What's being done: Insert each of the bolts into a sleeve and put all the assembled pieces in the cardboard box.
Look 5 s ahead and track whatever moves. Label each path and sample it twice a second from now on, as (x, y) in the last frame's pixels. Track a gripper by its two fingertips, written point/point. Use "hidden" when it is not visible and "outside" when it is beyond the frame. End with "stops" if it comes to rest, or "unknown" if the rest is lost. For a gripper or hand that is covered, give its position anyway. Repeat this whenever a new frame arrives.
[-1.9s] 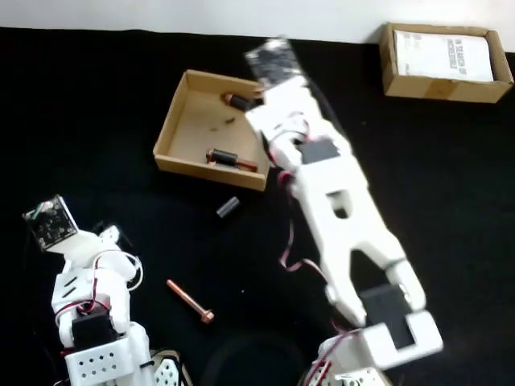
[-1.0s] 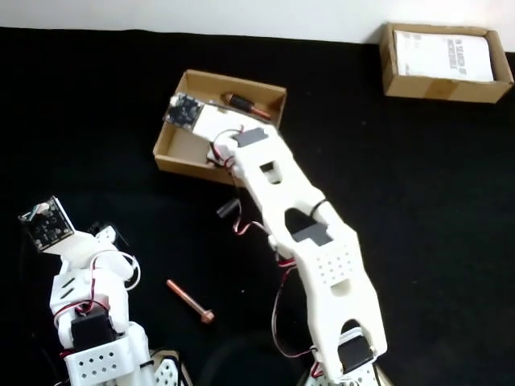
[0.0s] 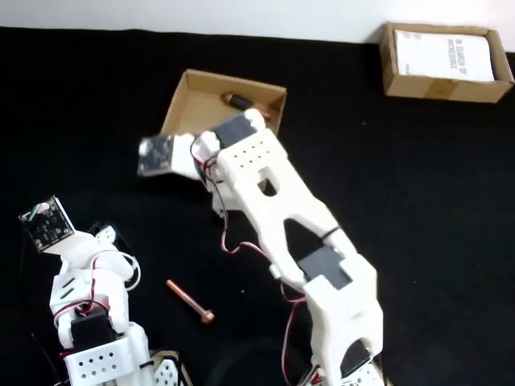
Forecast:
left gripper: (94, 225)/(99, 223) (94, 227)/(98, 225) (93, 228)/(98, 226) (93, 228)/(98, 226) (93, 228)/(98, 226) (93, 228)/(98, 226) (100, 236)/(105, 236) (124, 249)/(125, 254) (152, 264)/(147, 275) (180, 278)/(169, 295) (194, 282)/(186, 298)
right gripper: (226, 211)/(229, 183) (229, 215)/(225, 191) (231, 216)/(224, 198) (233, 214)/(225, 200) (233, 211)/(227, 198) (235, 160)/(241, 148) (294, 145)/(309, 133) (328, 178)/(344, 169) (352, 220)/(369, 214) (376, 261)/(393, 260) (383, 268)/(400, 268)

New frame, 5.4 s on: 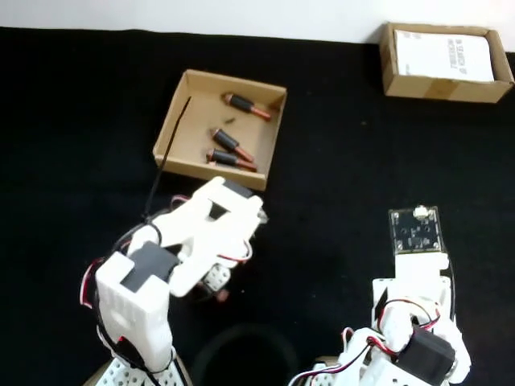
dark metal sleeve: hidden hidden hidden hidden hidden hidden hidden (282, 235) (281, 236) (275, 234) (268, 228)
copper bolt: (200, 288) (205, 264) (209, 240) (213, 217) (215, 198) (217, 179) (225, 165) (241, 158) (241, 162) (246, 171) (263, 178)
left gripper: (204, 284)/(198, 296) (207, 259)/(205, 270) (211, 235)/(212, 245) (214, 212)/(218, 220) (215, 190)/(221, 197) (216, 169)/(224, 173) (223, 156)/(232, 159) (236, 156)/(247, 157) (234, 156)/(249, 159) (237, 157)/(256, 163) (255, 164)/(273, 170)
right gripper: (386, 267)/(403, 267) (387, 265)/(404, 265) (389, 262)/(406, 262) (388, 255)/(405, 255) (385, 240)/(403, 240) (382, 226)/(400, 225) (355, 221)/(375, 219) (293, 232)/(316, 229) (268, 238)/(292, 234) (262, 236)/(285, 231) (255, 230)/(277, 223)

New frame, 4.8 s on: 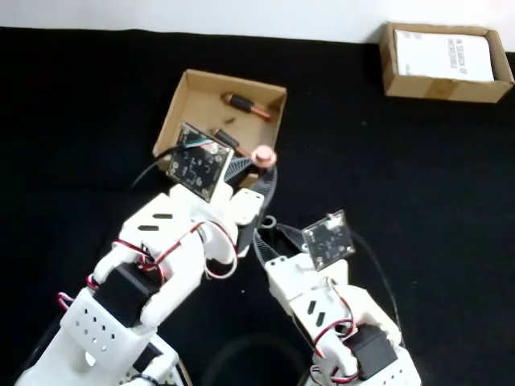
dark metal sleeve: (268, 229) (267, 226) (268, 224) (270, 220) (304, 204) (338, 160) (283, 96) hidden hidden hidden hidden
copper bolt: (262, 175) (264, 183) (266, 199) (270, 216) (304, 205) (338, 160) (284, 97) hidden hidden hidden hidden
left gripper: (254, 160)/(273, 166) (255, 170)/(274, 175) (257, 187)/(275, 192) (259, 205)/(277, 211) (218, 194)/(238, 200) (115, 210)/(121, 211) (106, 227)/(113, 226) (122, 227)/(129, 226) stops
right gripper: (255, 231)/(278, 225) (255, 230)/(275, 220) (257, 227)/(277, 218) (261, 222)/(281, 214) (291, 198)/(315, 195) (320, 144)/(351, 148) (270, 94)/(295, 92) (234, 119)/(251, 109) (237, 139)/(252, 124) (242, 140)/(259, 119) (252, 139)/(269, 123)

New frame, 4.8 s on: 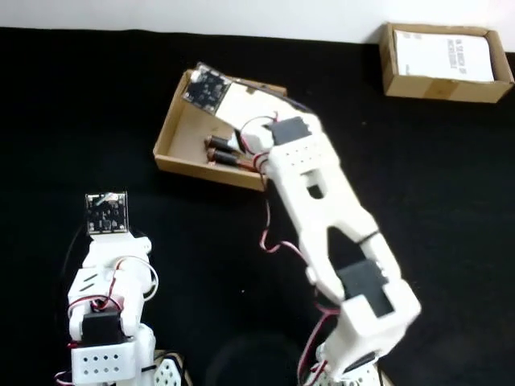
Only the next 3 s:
left gripper: (125, 228)/(131, 227) (125, 228)/(131, 227) (125, 232)/(131, 231) (127, 250)/(133, 249) (129, 261)/(135, 261) stops
right gripper: (243, 134)/(262, 114) (267, 146)/(280, 136) (303, 187)/(313, 183) (353, 222)/(361, 221) (334, 240)/(341, 239) (337, 268)/(343, 267) (337, 273)/(344, 273)

